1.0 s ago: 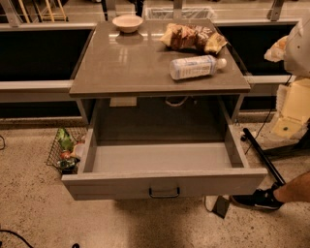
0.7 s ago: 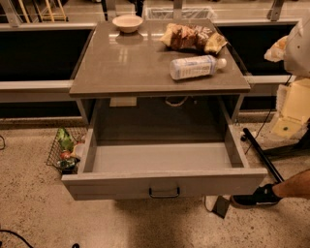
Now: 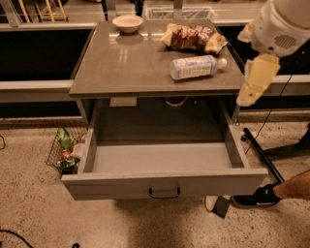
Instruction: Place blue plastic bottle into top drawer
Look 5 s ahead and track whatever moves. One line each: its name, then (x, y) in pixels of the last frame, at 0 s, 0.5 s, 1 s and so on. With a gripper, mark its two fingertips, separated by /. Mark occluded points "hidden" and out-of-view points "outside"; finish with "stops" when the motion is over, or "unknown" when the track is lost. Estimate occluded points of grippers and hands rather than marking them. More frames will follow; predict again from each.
clear plastic bottle with blue and white label: (196, 67) (196, 67) (196, 67) (196, 67) (196, 67) (196, 68) (196, 68) (197, 68) (198, 65) (194, 69) (189, 70)
robot gripper with yellow fingers: (243, 104)/(239, 38) (232, 96)/(228, 37) (220, 88)/(216, 36) (209, 81)/(206, 34) (200, 79)/(197, 33) (194, 80)/(191, 43) (187, 81)/(185, 53) (183, 80)/(182, 59) (185, 74)/(184, 56) (181, 75)/(181, 57) (176, 77)/(176, 58)

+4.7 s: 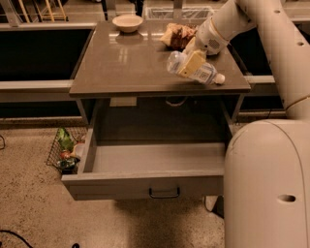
clear plastic bottle with blue and white label: (194, 69) (186, 70) (177, 82) (167, 99) (164, 108) (164, 115) (165, 128) (168, 138) (170, 146) (171, 150) (171, 151)
robot gripper with yellow fingers: (181, 76)/(181, 57) (173, 77)/(173, 59) (163, 89)/(164, 70) (152, 104)/(153, 87) (148, 113)/(149, 96) (147, 121)/(149, 104) (148, 134)/(150, 118) (151, 142)/(152, 127) (152, 148)/(154, 133) (153, 151)/(154, 137) (153, 152)/(154, 138)

